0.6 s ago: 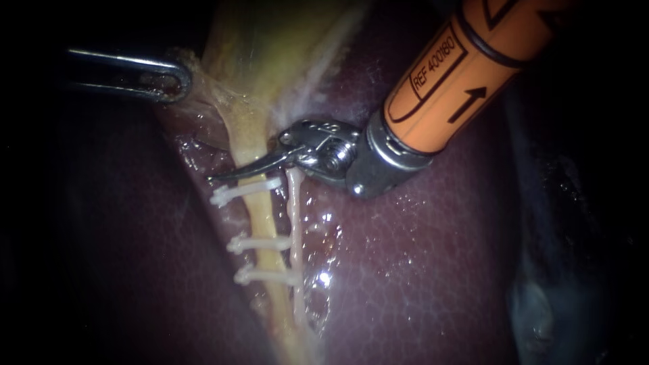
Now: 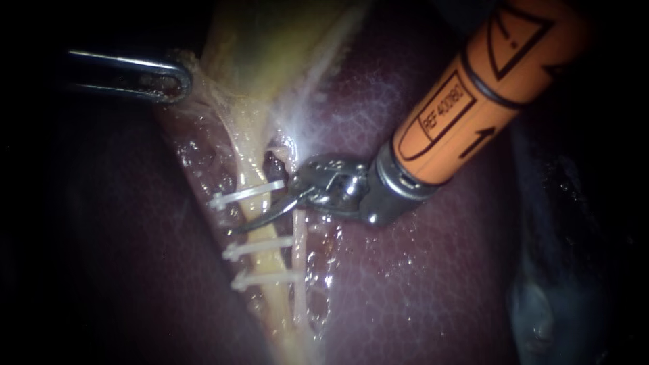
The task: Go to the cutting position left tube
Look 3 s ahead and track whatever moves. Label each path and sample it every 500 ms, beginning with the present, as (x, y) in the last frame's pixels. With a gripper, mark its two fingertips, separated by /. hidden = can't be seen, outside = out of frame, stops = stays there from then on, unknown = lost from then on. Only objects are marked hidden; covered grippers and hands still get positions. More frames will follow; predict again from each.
yellow duct with white clips: (262, 231) (251, 232) (248, 232) (259, 232) (265, 231) (265, 231) (248, 232)
right gripper: (231, 231)/(239, 210) (211, 245)/(210, 216) (205, 256)/(191, 219) (221, 259)/(198, 219) (234, 260)/(215, 223) (245, 267)/(224, 232) (209, 262)/(184, 221)

